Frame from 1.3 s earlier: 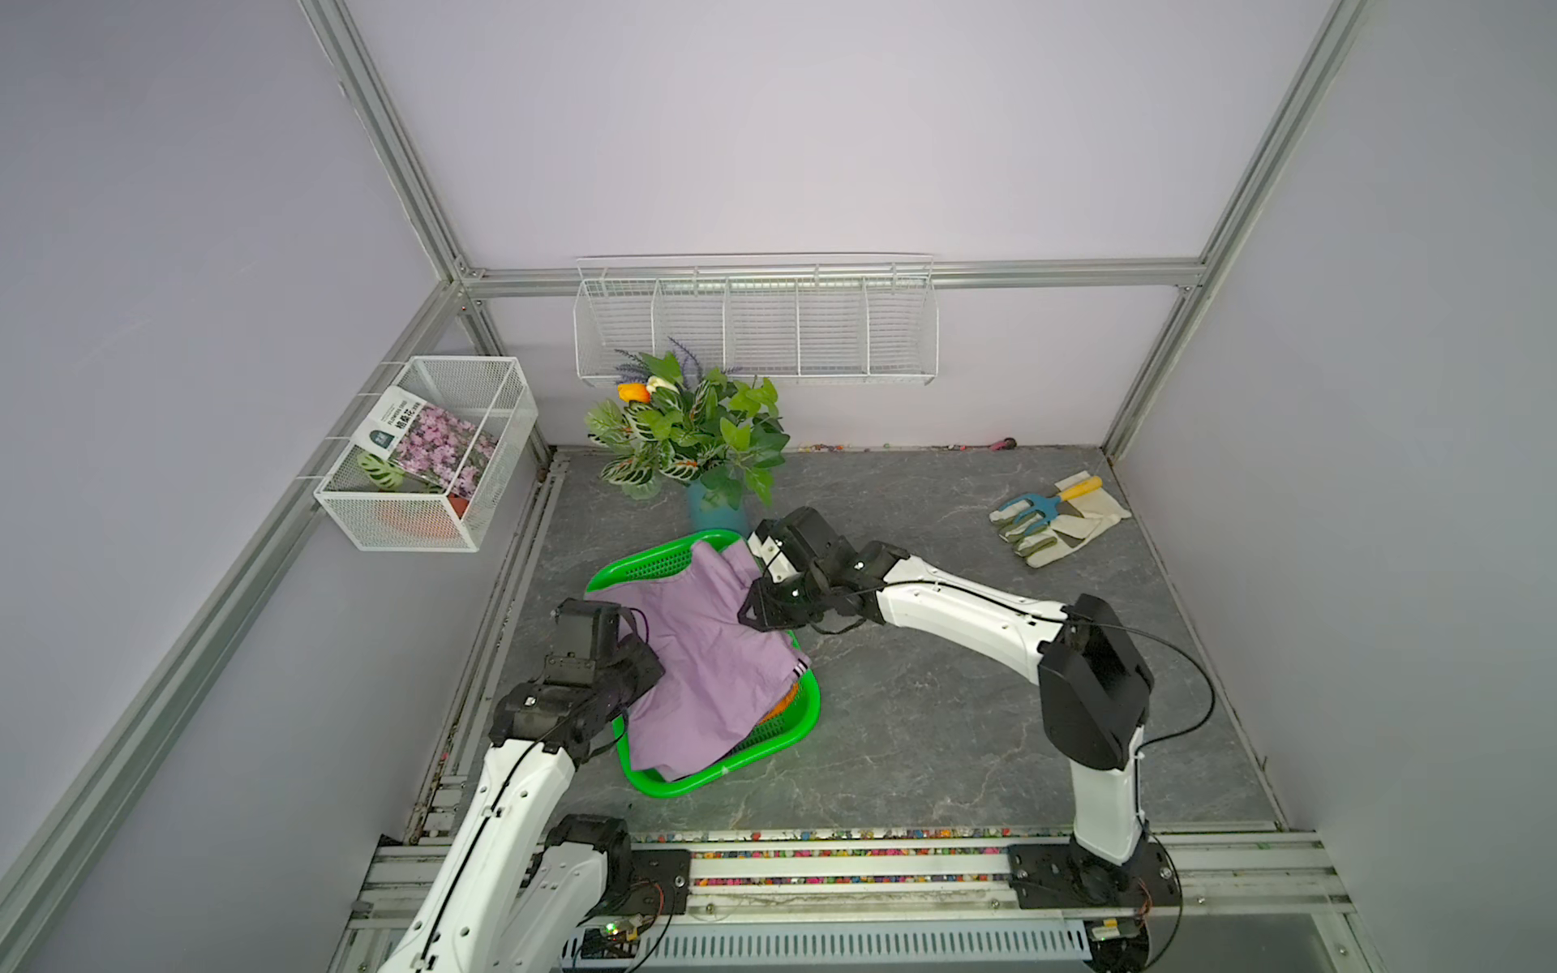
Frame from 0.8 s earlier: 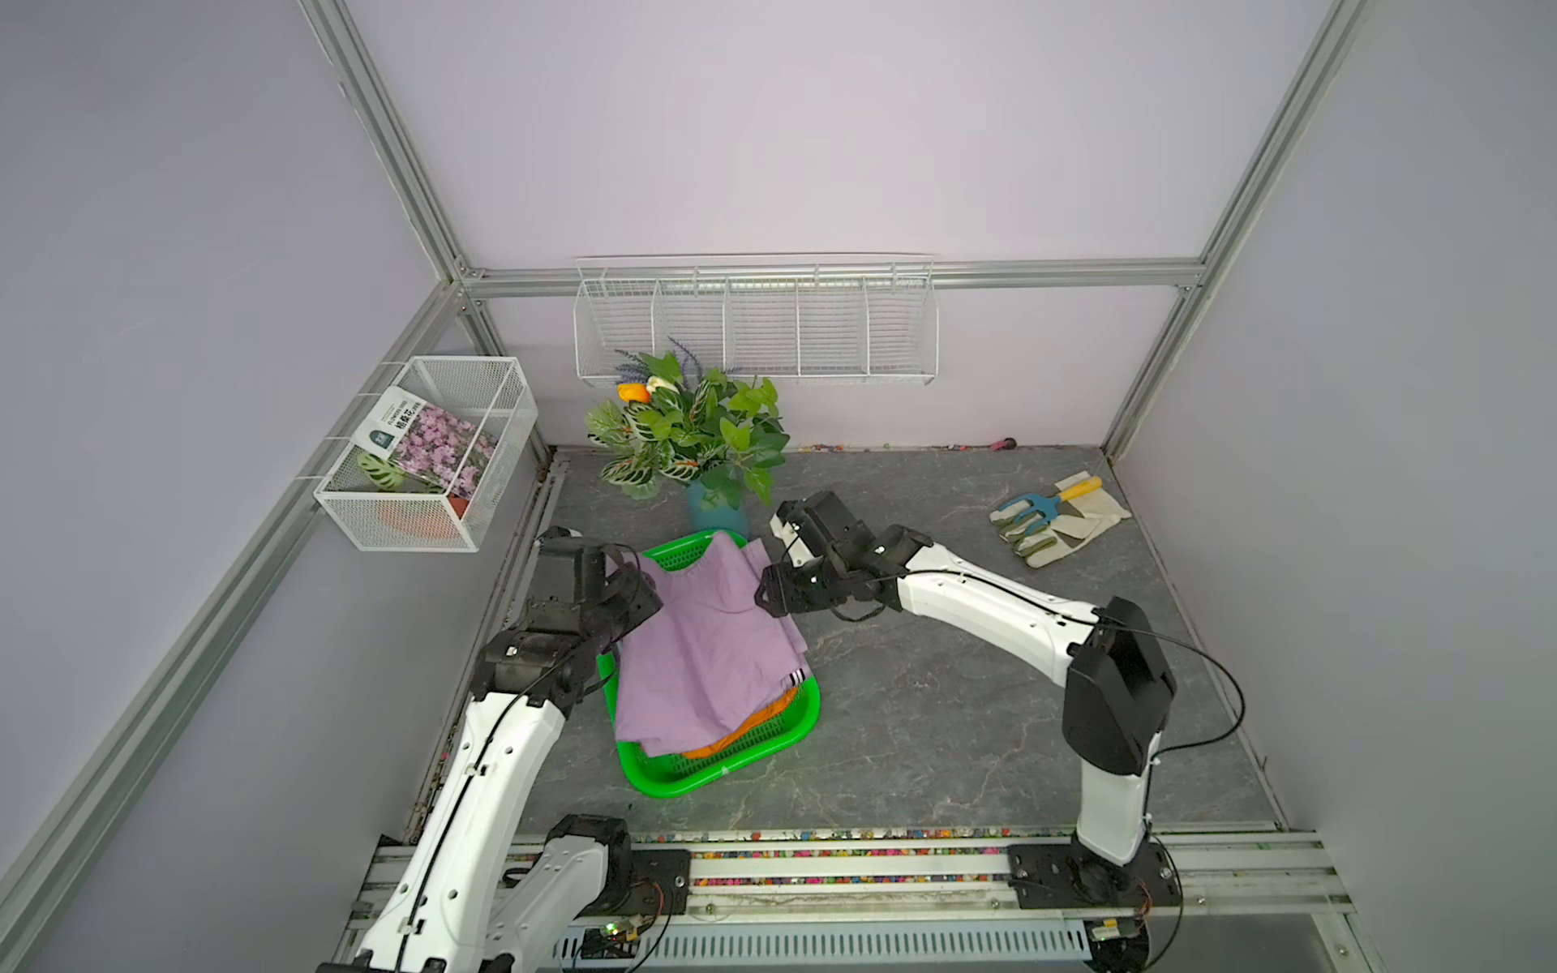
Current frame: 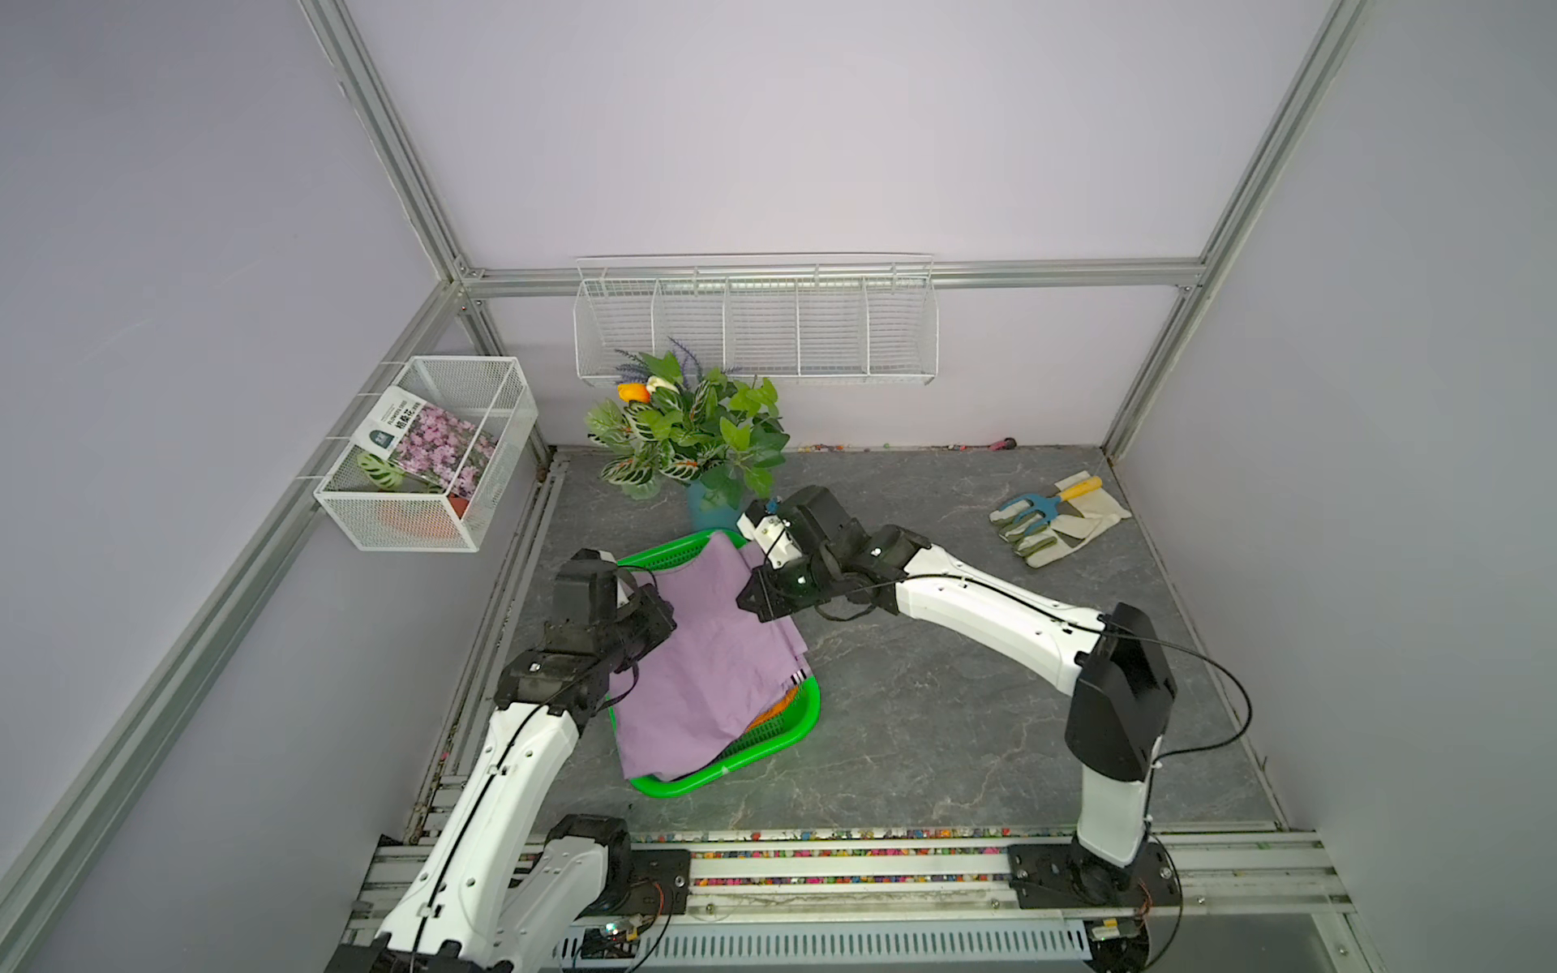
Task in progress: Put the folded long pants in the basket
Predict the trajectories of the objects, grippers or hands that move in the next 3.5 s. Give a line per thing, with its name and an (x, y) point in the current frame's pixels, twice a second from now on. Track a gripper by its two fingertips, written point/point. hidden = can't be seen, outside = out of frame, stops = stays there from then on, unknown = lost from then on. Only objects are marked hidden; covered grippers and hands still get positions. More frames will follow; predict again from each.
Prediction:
robot's left gripper: (667, 609)/(668, 608) (667, 648)/(668, 647) (671, 624)/(672, 623) (613, 572)/(647, 559) (592, 566)/(642, 558) (596, 569)/(647, 565) (594, 564)/(655, 560) unknown
robot's right gripper: (740, 603)/(741, 602) (743, 622)/(744, 622) (744, 615)/(745, 615) (890, 518)/(922, 515) (1009, 574)/(1045, 575) (997, 586)/(1053, 584) (995, 583)/(1053, 581) unknown

